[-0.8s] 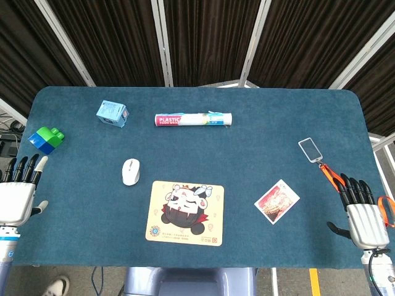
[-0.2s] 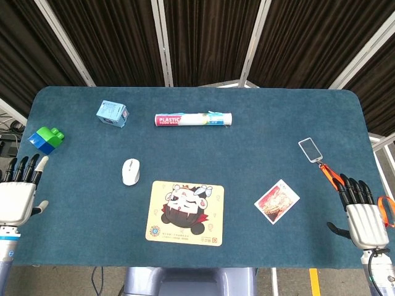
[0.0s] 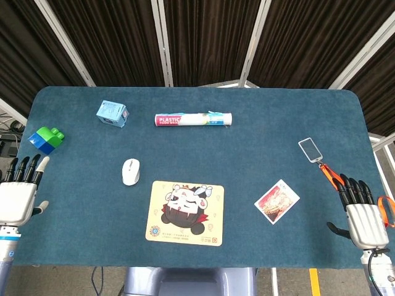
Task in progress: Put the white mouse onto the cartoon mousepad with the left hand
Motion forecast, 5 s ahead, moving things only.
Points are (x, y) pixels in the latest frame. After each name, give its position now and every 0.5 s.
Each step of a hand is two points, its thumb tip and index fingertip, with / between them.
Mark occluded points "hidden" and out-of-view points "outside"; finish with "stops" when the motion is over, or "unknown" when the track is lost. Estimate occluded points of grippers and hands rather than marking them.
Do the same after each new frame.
white computer mouse: (131, 172) (131, 172) (131, 172) (131, 172) (131, 172) (131, 172) (131, 172) (131, 172) (131, 172) (133, 172) (143, 178)
left robot hand: (47, 202)/(48, 158) (56, 202)/(64, 158) (94, 173)/(117, 150) (122, 172)/(134, 157) (127, 174)/(143, 159) (132, 178)/(149, 168) (132, 179)/(149, 170) (131, 179)/(150, 172) (131, 180)/(151, 173) (133, 181)/(153, 174) (142, 187)/(162, 181)

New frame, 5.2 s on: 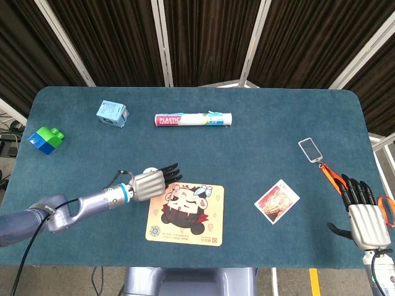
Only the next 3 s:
white computer mouse: (149, 182) (169, 203) (182, 208) stops
left robot hand: (148, 191)/(168, 185) (167, 212)/(188, 206) (179, 220)/(197, 216) (182, 219)/(203, 212) (183, 209)/(203, 199) (141, 199)/(162, 176) (102, 198)/(122, 162)

